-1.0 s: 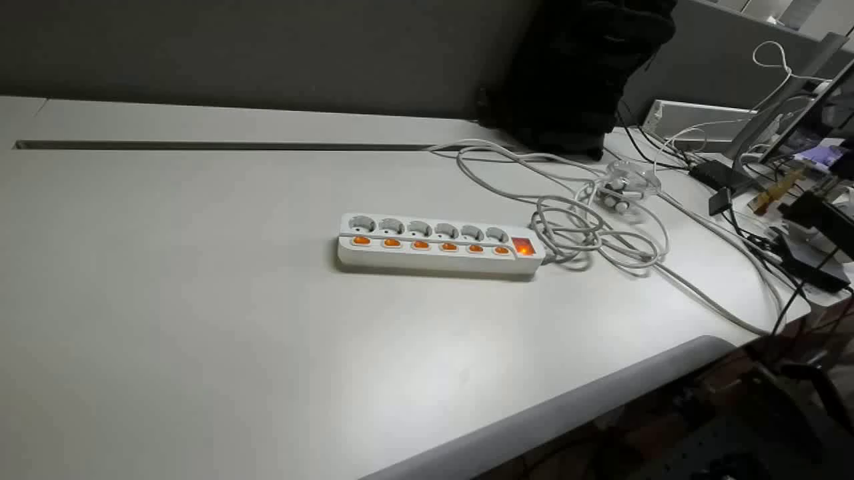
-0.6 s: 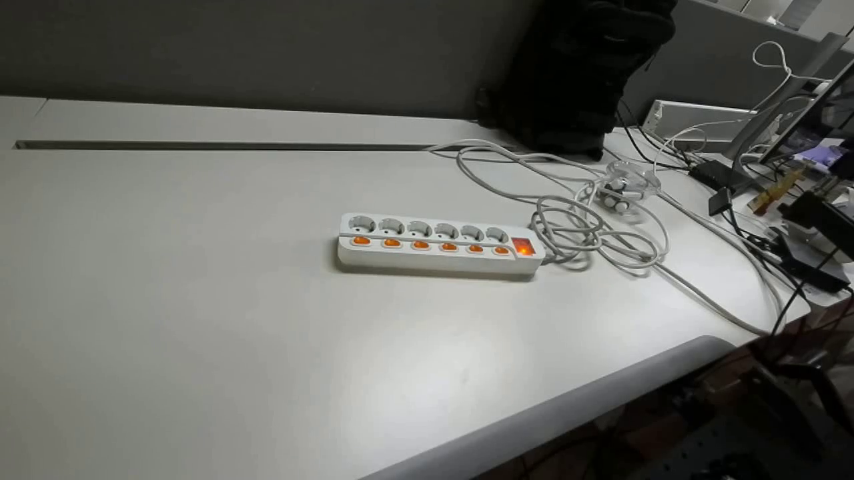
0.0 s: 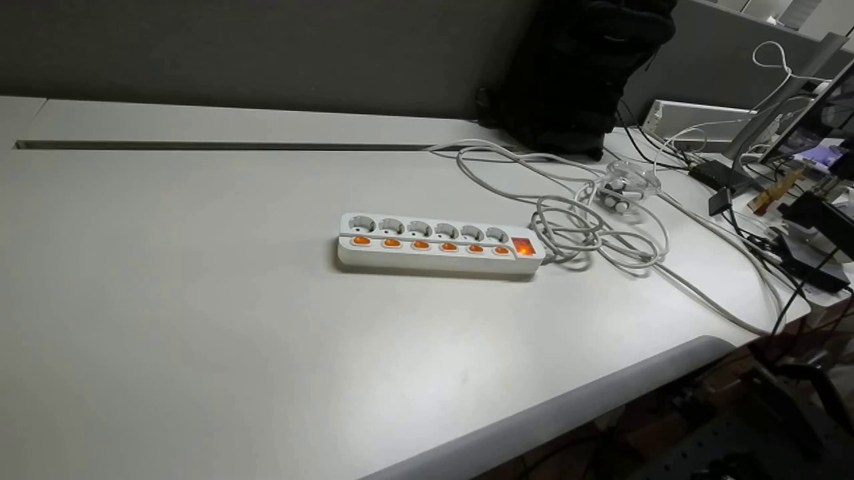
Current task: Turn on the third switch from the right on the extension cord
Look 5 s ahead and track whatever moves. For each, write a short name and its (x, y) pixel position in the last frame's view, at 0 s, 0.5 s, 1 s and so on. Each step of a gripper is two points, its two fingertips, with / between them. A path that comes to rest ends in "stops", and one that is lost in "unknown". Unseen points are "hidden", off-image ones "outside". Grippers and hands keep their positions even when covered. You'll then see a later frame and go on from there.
black robot gripper: outside outside (491, 92)/(576, 103) (472, 130)/(506, 134) (479, 135)/(488, 137) (484, 146)/(493, 148) (483, 169)/(491, 173) (489, 188)/(494, 192) (489, 201)/(493, 205) (487, 212)/(491, 216) (485, 228)/(489, 232)

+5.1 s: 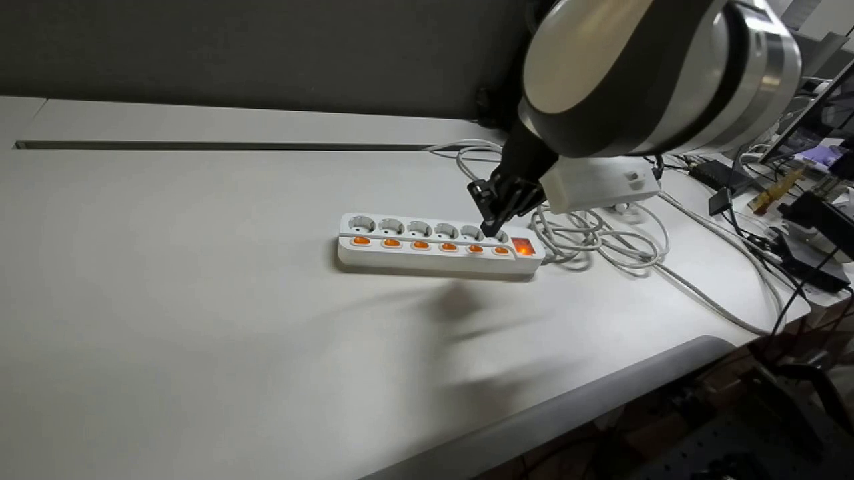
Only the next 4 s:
black robot gripper: (484, 232)/(488, 236) (482, 246)/(487, 250) (475, 256)/(481, 260) (471, 257)/(476, 261) (466, 255)/(472, 259) (462, 253)/(467, 257) (464, 252)/(470, 256) stops

